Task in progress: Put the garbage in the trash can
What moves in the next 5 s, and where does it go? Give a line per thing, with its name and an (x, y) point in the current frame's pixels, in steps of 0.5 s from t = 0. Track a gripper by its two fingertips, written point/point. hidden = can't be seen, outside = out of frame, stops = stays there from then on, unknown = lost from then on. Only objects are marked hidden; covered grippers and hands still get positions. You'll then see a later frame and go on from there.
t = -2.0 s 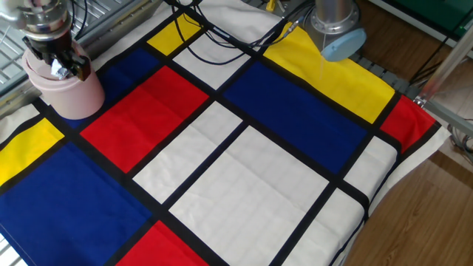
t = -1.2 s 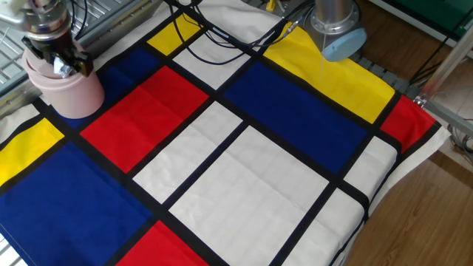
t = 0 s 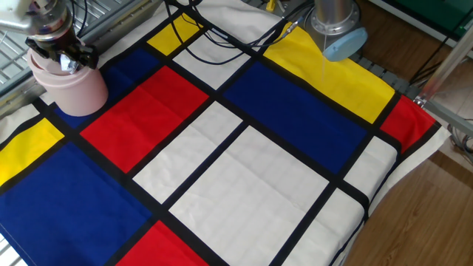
gripper: (99, 73)/(64, 66) (101, 72)/(66, 66) (99, 72)/(65, 66) (98, 72)/(64, 66) (98, 70)/(60, 63) (96, 69)/(62, 62) (92, 66)/(58, 59) (89, 63)/(54, 56) (84, 60)/(49, 53) (85, 62)/(52, 54) (85, 60)/(55, 52)

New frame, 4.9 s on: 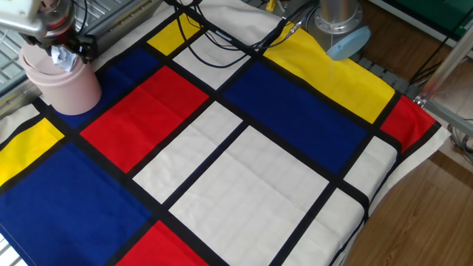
crumpled white paper: (64, 57) (67, 56) (68, 56) (69, 56) (76, 59) (80, 59) (84, 57) (89, 55) (88, 54) (87, 52) (85, 51)
gripper: (85, 61)/(54, 53) (84, 59)/(56, 51) (82, 60)/(58, 53) (83, 60)/(58, 53) (93, 65)/(65, 58) (98, 70)/(68, 64) (94, 69)/(70, 65) (89, 64)/(73, 61) (85, 61)/(71, 58) (83, 61)/(70, 58) (81, 61)/(70, 58)

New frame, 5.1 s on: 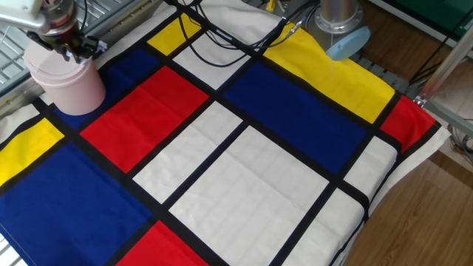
crumpled white paper: (85, 50) (83, 49) (78, 50) (74, 52) (72, 52) (72, 53) (73, 54) (72, 55) (72, 54) (71, 53) (70, 58)
gripper: (80, 61)/(69, 58) (76, 60)/(67, 58) (76, 66)/(59, 62) (78, 72)/(54, 69) (73, 71)/(48, 67) (65, 63)/(46, 60) (62, 53)/(60, 52) (73, 52)/(72, 52) (70, 48)/(70, 48) (68, 46)/(68, 46) (68, 57)/(68, 57)

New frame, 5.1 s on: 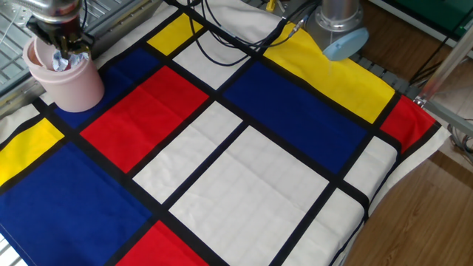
gripper: (68, 57)/(68, 57) (68, 68)/(68, 68) (64, 68)/(64, 67) (62, 60)/(61, 60) (67, 54)/(66, 53) (72, 54)/(71, 54) (69, 61)/(68, 61) (64, 70)/(64, 70) (63, 72)/(63, 71) (64, 63)/(63, 63) (69, 60)/(68, 60)

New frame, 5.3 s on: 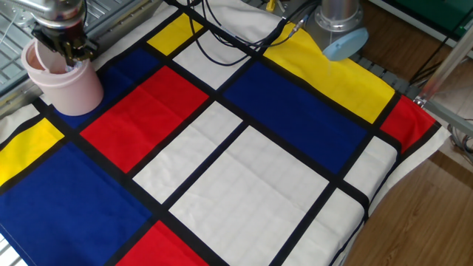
gripper: (73, 64)/(73, 64) (73, 71)/(73, 71) (71, 70)/(71, 69) (65, 50)/(65, 50) (70, 46)/(70, 46) (63, 49)/(63, 49) (49, 53)/(48, 52) (41, 58)/(41, 57) (47, 54)/(47, 54) (89, 75)/(88, 75) (112, 101)/(111, 101)

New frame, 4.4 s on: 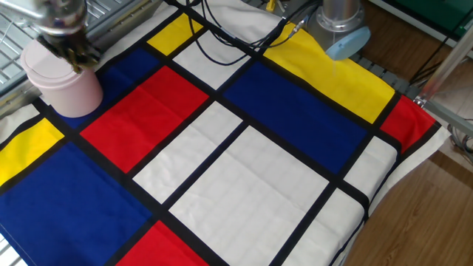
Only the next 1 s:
gripper: (81, 71)/(81, 70) (108, 94)/(108, 94) (122, 129)/(121, 128)

